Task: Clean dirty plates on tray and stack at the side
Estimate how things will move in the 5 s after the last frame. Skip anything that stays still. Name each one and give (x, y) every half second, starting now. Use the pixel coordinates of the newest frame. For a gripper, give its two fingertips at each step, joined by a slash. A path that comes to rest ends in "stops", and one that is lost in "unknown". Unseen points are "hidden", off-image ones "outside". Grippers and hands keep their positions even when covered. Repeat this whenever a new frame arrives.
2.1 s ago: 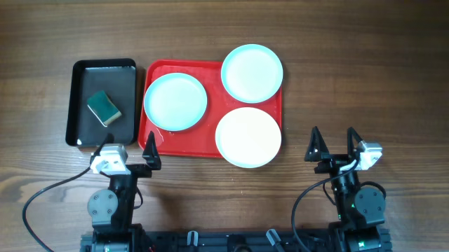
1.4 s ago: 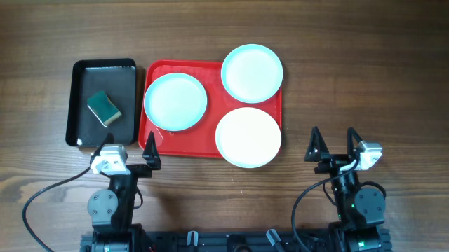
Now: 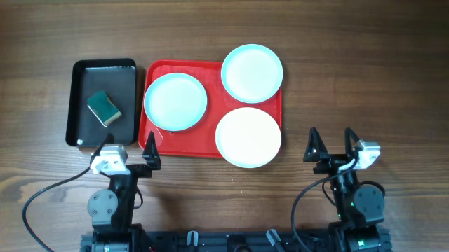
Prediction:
robot's left gripper: (116, 136)/(150, 133) (119, 137)/(152, 133) (115, 135)/(149, 128) (104, 123)/(142, 110) (116, 104)/(150, 89) (103, 106)/(132, 86) (82, 114)/(107, 91) (87, 114)/(111, 93) (88, 110)/(110, 91) (93, 117)/(111, 100) (98, 109)/(108, 100)
robot's right gripper: (313, 128)/(346, 129) (298, 134)/(329, 131) (290, 117)/(323, 107) (271, 83)/(302, 73) (234, 71)/(263, 61) (203, 84)/(226, 78) (201, 94)/(213, 92) (203, 98)/(210, 97) (206, 99)/(206, 99) stops

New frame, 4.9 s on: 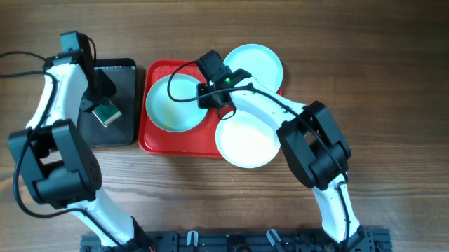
green and yellow sponge: (104, 108) (104, 108) (105, 110) (106, 112) (107, 114) stops
robot's left gripper: (97, 108)/(109, 98) (100, 109)/(107, 104) (104, 109)/(106, 106) (104, 117)/(112, 110) (102, 120)/(114, 111) (102, 119)/(112, 111) (103, 120)/(112, 113) (99, 119)/(112, 109) (102, 117)/(109, 111) (105, 117)/(111, 112) (108, 116)/(110, 114)

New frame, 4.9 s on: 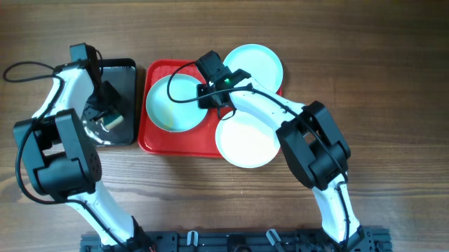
green and yellow sponge: (109, 117) (110, 117) (116, 94) (143, 101) (165, 108) (178, 115) (176, 119) (165, 110) (187, 104) (177, 111) (173, 106)
light blue plate: (177, 103) (177, 103) (177, 104) (181, 107) (183, 109) (184, 110) (181, 110) (181, 106) stops
robot's left gripper: (108, 115)/(110, 114) (109, 115)/(109, 115) (116, 90)/(116, 90) (158, 94)/(158, 94) (168, 105)/(168, 105) (189, 118)/(189, 118) (175, 121)/(175, 121) (162, 102)/(162, 102) (191, 105)/(191, 105) (182, 113)/(183, 113) (165, 103)/(165, 103)

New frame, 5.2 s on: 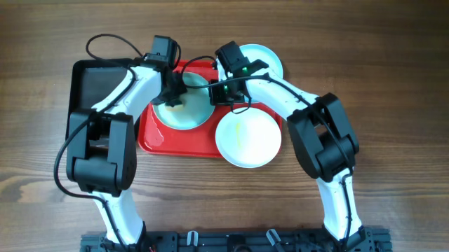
green and yellow sponge: (173, 101) (194, 104) (161, 113) (128, 89) (113, 94) stops
light blue plate: (184, 101) (184, 107) (180, 111) (184, 109) (189, 98) (190, 87) (188, 89) (183, 99) (181, 105) (179, 109) (178, 113)
robot's left gripper: (175, 96)/(175, 96) (194, 107)/(194, 107) (154, 114)/(154, 114) (122, 84)/(122, 84) (110, 88)/(110, 88) stops
robot's right gripper: (212, 102)/(213, 102) (213, 102)/(213, 102) (208, 105)/(208, 105) (215, 106)/(215, 106) (212, 87)/(212, 87) (206, 82)/(206, 82) (201, 82)/(201, 82) (212, 90)/(213, 90) (199, 109)/(212, 107) (199, 92)/(210, 85) (202, 99)/(202, 99)

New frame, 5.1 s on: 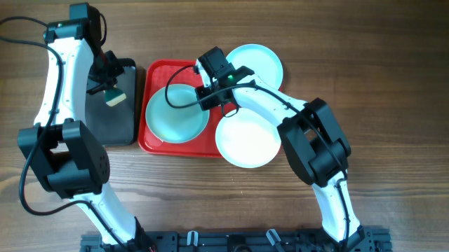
green and yellow sponge: (114, 96) (135, 93) (156, 105) (179, 114) (177, 112) (170, 106) hidden hidden hidden hidden hidden
light blue plate: (177, 113) (185, 104) (185, 102) (185, 101) (185, 100) (184, 99) (184, 100) (183, 101) (183, 103) (184, 97) (186, 85)
robot's left gripper: (110, 89)/(110, 89) (135, 87)/(135, 87) (165, 96)/(165, 96) (178, 113)/(178, 113) (179, 111)/(179, 111) (156, 97)/(156, 97) (194, 102)/(194, 102) (172, 112)/(172, 112) (163, 84)/(163, 84) (139, 90)/(139, 90) (109, 98)/(109, 98)
robot's right gripper: (205, 101)/(205, 101) (216, 103)/(216, 103) (215, 101)/(215, 101) (215, 99)/(215, 99) (215, 99)/(215, 99) (212, 100)/(212, 100) (215, 99)/(215, 99) (213, 101)/(213, 101) (213, 101)/(213, 101) (211, 101)/(212, 101) (214, 83)/(215, 83)

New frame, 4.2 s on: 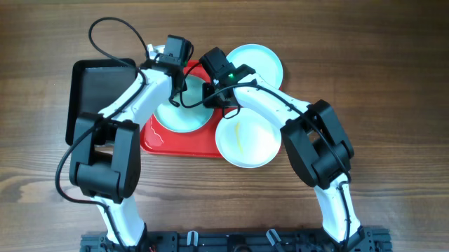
light blue plate: (183, 104) (185, 92) (186, 80) (195, 70) (199, 71) (211, 76) (304, 64) (324, 98) (321, 106) stops
robot's left gripper: (162, 87)/(162, 87) (115, 95)/(115, 95) (110, 98)/(110, 98) stops
robot's right gripper: (213, 101)/(213, 101) (209, 103)/(209, 103) (211, 73)/(211, 73) (215, 70)/(215, 70) (218, 66)/(218, 66) (225, 76)/(225, 75) (340, 70)/(341, 71) (355, 109)/(355, 109) (341, 119)/(348, 124) (303, 116)/(313, 120) (275, 139)/(286, 141)

